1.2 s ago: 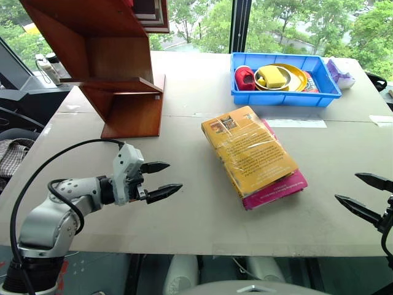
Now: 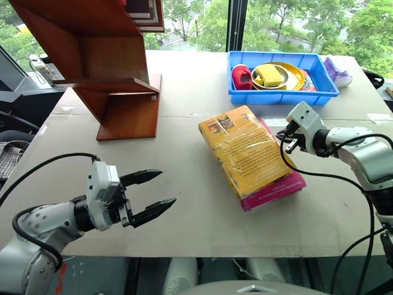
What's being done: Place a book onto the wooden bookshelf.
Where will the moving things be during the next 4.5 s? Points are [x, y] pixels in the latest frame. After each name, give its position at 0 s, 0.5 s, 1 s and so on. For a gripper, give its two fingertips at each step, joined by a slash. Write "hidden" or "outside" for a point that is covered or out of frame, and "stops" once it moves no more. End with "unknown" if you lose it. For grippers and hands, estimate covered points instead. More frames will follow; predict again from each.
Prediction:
yellow book: [247, 150] [244, 152] [245, 152] [235, 143] [224, 132] [229, 59] [147, 29] [118, 59] [117, 67] [117, 67]
left gripper: [163, 171]/[177, 199] [157, 172]/[173, 195] [190, 162]/[189, 168] [201, 149]/[196, 152] [204, 137]/[200, 140] [211, 74]/[205, 78] [136, 34]/[130, 43] [111, 51]/[108, 65] [148, 55]/[154, 83] [204, 95]/[215, 121]
right gripper: [274, 135]/[273, 137] [273, 141]/[272, 143] [310, 150]/[301, 177] [320, 152]/[305, 186] [321, 152]/[302, 186] [332, 99]/[311, 126] [314, 76]/[300, 102] [310, 88]/[293, 119] [312, 100]/[295, 131] [319, 117]/[303, 145]

